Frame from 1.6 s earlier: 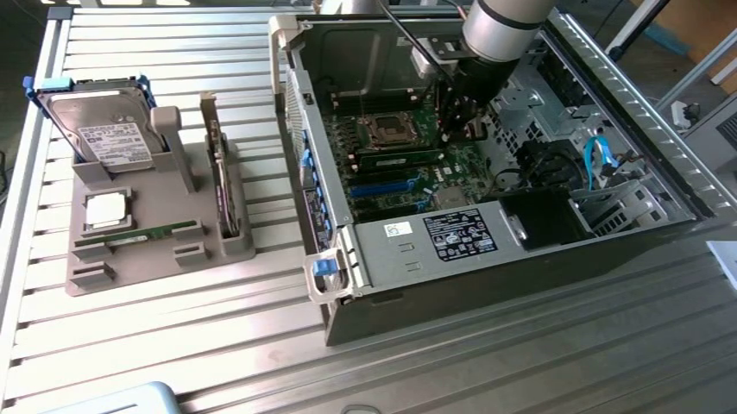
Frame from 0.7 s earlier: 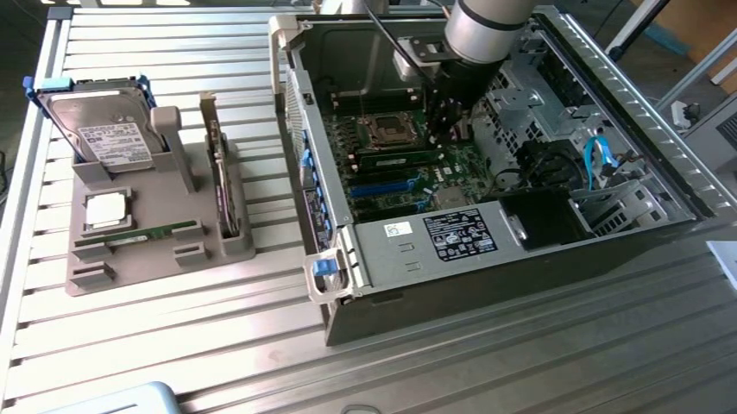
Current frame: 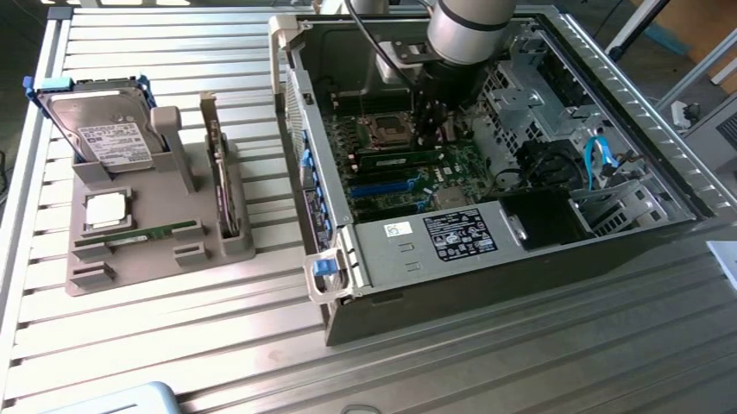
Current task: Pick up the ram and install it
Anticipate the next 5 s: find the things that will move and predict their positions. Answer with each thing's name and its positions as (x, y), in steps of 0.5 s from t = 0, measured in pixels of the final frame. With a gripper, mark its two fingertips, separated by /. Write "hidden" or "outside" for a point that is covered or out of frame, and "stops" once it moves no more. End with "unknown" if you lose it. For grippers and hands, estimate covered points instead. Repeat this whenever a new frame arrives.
gripper: (419, 146)/(419, 146) (413, 146)/(414, 147) (411, 147)/(411, 147) (409, 148)/(409, 148) stops

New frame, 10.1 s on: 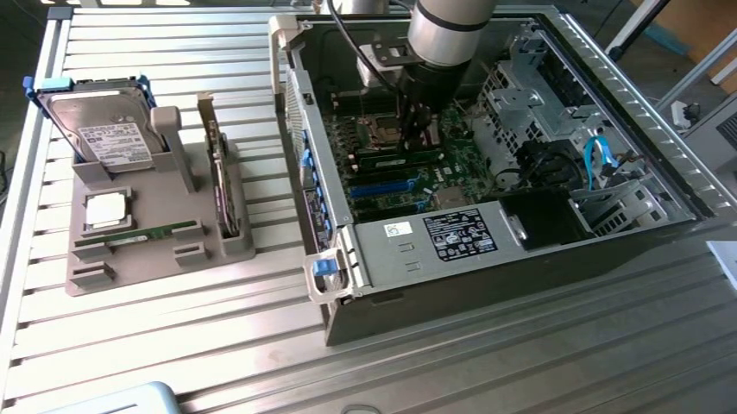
gripper: (407, 150)/(407, 151) (407, 152)/(407, 152) (404, 152)/(404, 152) (397, 153)/(397, 153) (390, 154)/(390, 154) (384, 154)/(384, 154) (379, 155)/(379, 155) (378, 155)/(378, 155) (373, 154)/(373, 155) stops

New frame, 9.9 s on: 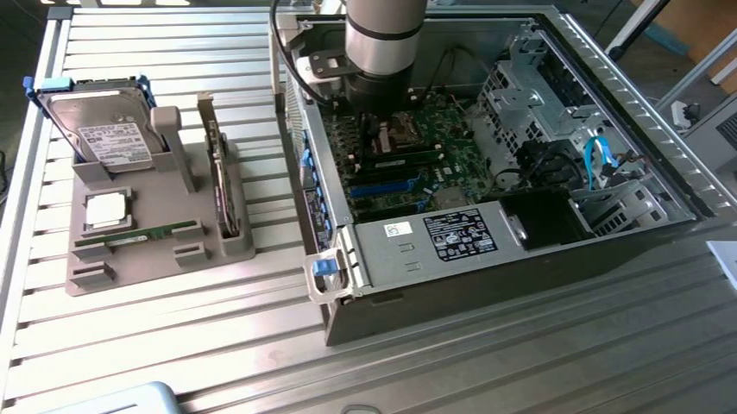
gripper: (369, 158)/(369, 158) (370, 156)/(370, 156) (371, 152)/(371, 152) (372, 148)/(372, 148) (373, 144)/(373, 145) (373, 141)/(373, 141) (376, 139)/(376, 139) (378, 137)/(378, 137) stops

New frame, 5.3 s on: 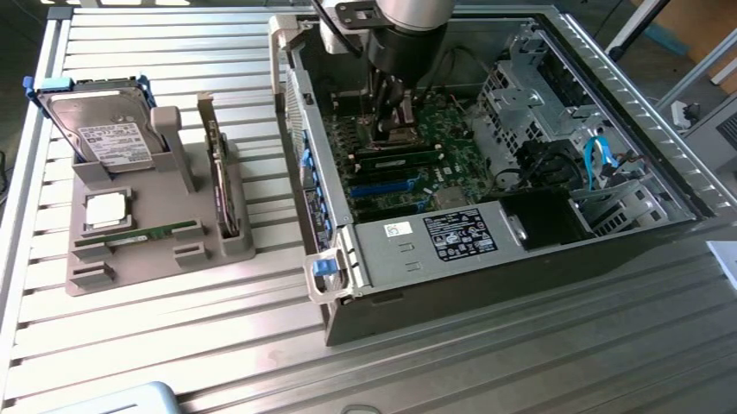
gripper: (381, 134)/(381, 135) (381, 134)/(381, 134) (381, 132)/(381, 133) (383, 125)/(383, 125) (384, 124)/(384, 124) (388, 124)/(388, 124) (395, 123)/(395, 123) (402, 122)/(403, 122) (410, 121)/(410, 121) (416, 121)/(416, 121) (421, 120)/(421, 120)

